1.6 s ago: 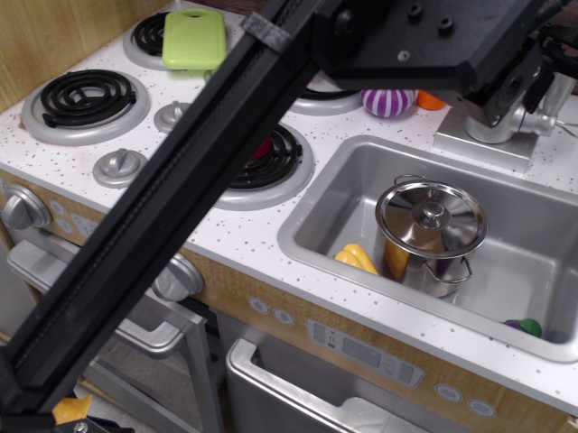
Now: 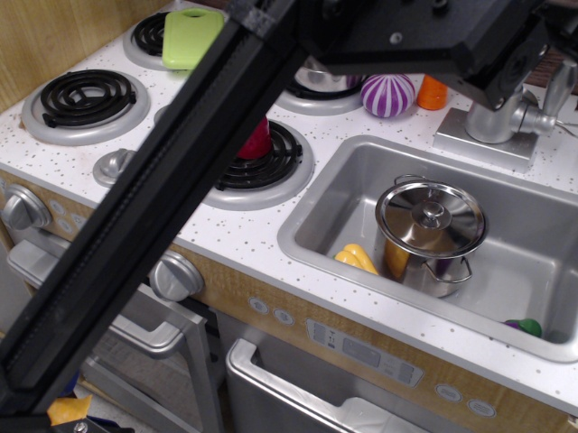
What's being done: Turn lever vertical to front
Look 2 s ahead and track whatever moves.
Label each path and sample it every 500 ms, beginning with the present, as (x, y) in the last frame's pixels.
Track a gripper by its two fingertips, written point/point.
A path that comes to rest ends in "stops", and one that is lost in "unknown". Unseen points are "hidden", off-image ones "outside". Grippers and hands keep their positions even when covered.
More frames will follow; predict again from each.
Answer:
silver faucet lever: (555, 97) (554, 98) (551, 103) (546, 117) (542, 133)
black robot gripper: (542, 56)/(576, 65) (543, 68)/(576, 77) (540, 89)/(574, 101) (531, 114)/(564, 127) (522, 140)/(554, 152)

